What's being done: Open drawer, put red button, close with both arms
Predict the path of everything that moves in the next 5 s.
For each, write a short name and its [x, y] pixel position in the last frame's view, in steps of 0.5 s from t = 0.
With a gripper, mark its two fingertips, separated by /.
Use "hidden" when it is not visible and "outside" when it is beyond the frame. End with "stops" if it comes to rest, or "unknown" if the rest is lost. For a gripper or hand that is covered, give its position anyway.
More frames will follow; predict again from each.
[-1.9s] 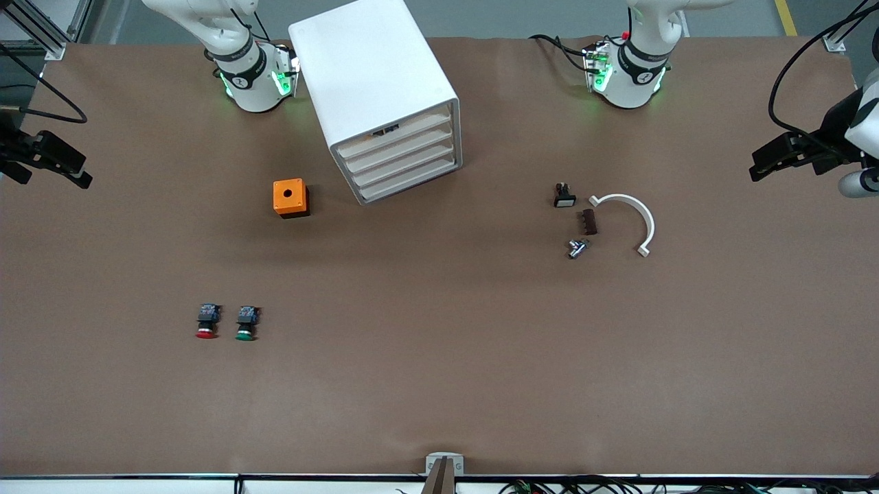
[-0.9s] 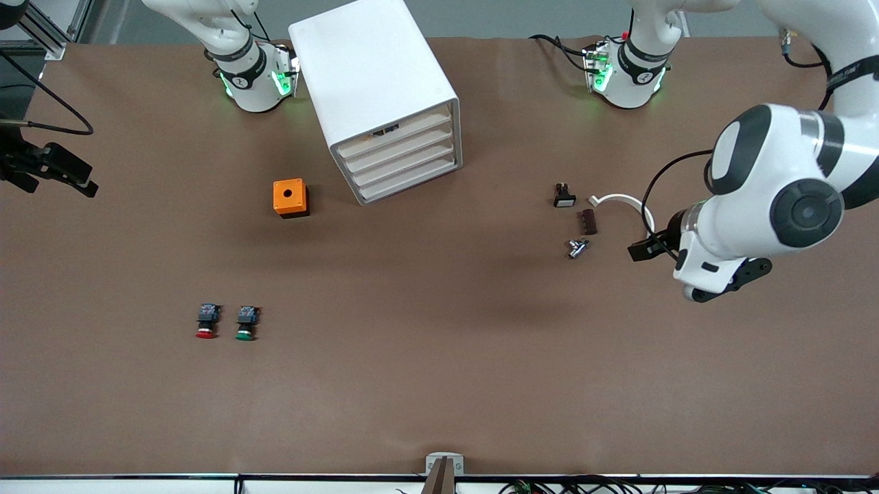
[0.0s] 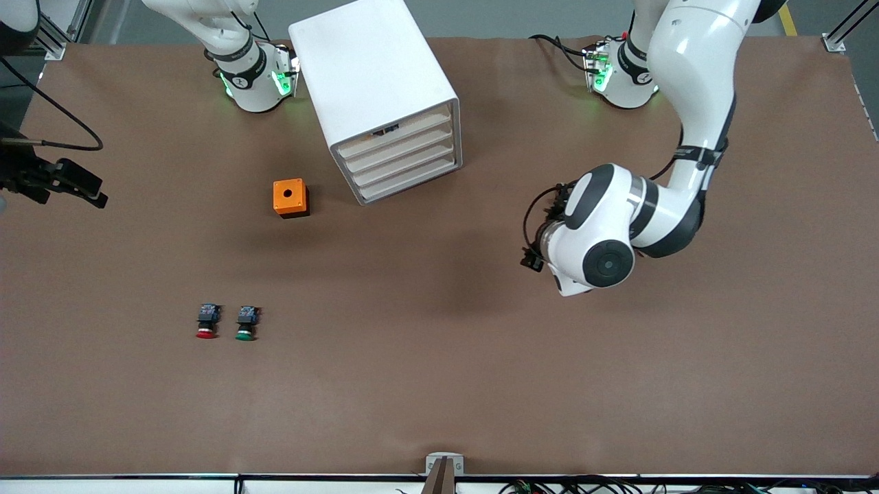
red push button: [207, 321] [207, 321] [207, 321] [207, 321] [207, 321] [207, 321] [207, 322] [206, 324] [206, 317] [236, 291] [307, 244]
white cabinet drawer: [386, 117] [386, 117] [386, 117] [386, 117] [386, 117] [388, 120] [397, 141] [407, 162] stops
robot's left gripper: [527, 248]/[546, 213] [477, 230]/[481, 194] [444, 208]/[437, 179] [419, 180]/[412, 158] [408, 154]/[404, 140] [409, 155]/[408, 151] [430, 195]/[430, 191] [433, 212]/[432, 194] [494, 279]/[493, 241] [560, 293]/[566, 250] [596, 303]/[611, 262]
robot's right gripper: [49, 199]/[103, 203] [81, 235]/[130, 238] [124, 270]/[167, 274] [159, 298]/[197, 301] [179, 308]/[214, 311] [189, 310]/[221, 313] [200, 309]/[219, 312] [202, 312]/[217, 314] [197, 309]/[213, 311] [233, 278]/[248, 286] [316, 221]/[328, 236]

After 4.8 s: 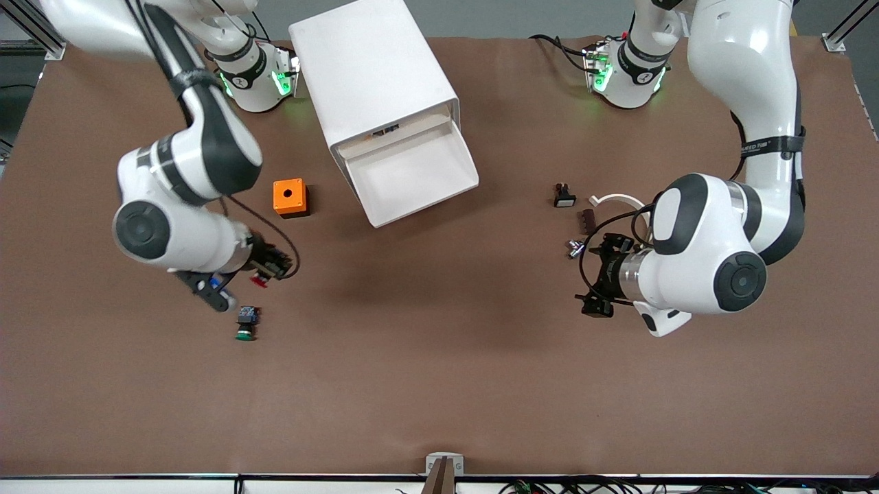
red push button: [264, 272] [343, 222] [389, 198] [405, 192] [413, 191] [413, 191] [413, 191] [413, 191] [409, 181] [402, 167] hidden
white cabinet drawer: [409, 167] [409, 167] [409, 167] [409, 167] [409, 167] [409, 167] [409, 167] [409, 167] [404, 157] [395, 136] [387, 118]
robot's left gripper: [580, 296]/[592, 254] [601, 306]/[617, 264] [601, 309]/[617, 267] [594, 308]/[612, 266] [577, 312]/[600, 275] [495, 290]/[527, 267] [445, 250]/[480, 234] [426, 232]/[460, 216] [410, 214]/[444, 198] [393, 182]/[426, 168] [387, 167]/[421, 153]
robot's right gripper: [273, 249]/[287, 261] [353, 200]/[362, 216] [405, 181]/[410, 197] [422, 172]/[428, 191] [400, 181]/[411, 217] [312, 204]/[338, 239] [181, 219]/[221, 241] [68, 225]/[116, 231] [47, 212]/[99, 217] [41, 205]/[95, 210] [21, 192]/[78, 197]

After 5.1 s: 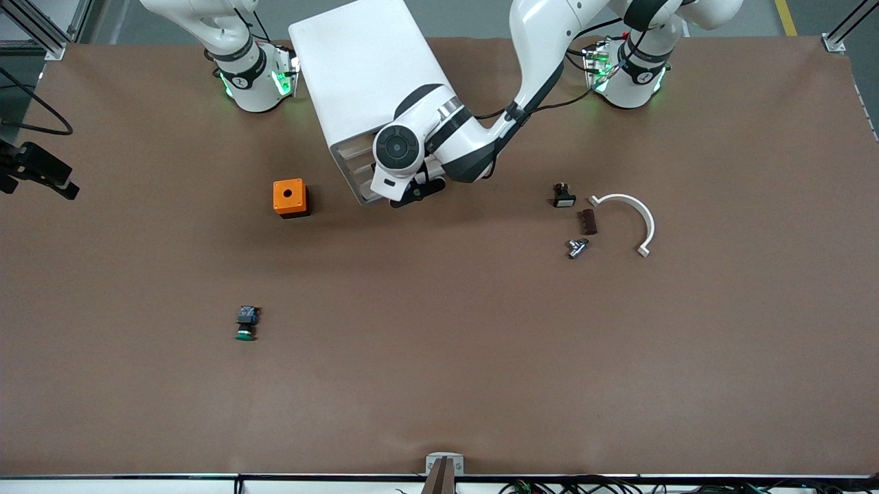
robot's left gripper: [388, 167]/[421, 153] [433, 230]/[465, 209] [516, 286]/[550, 260] [555, 296]/[592, 270] [605, 284]/[646, 261] [693, 251]/[742, 234] [752, 210]/[807, 198] [743, 189]/[801, 181] [729, 170]/[787, 162] [732, 181]/[790, 173] [738, 182]/[796, 173]

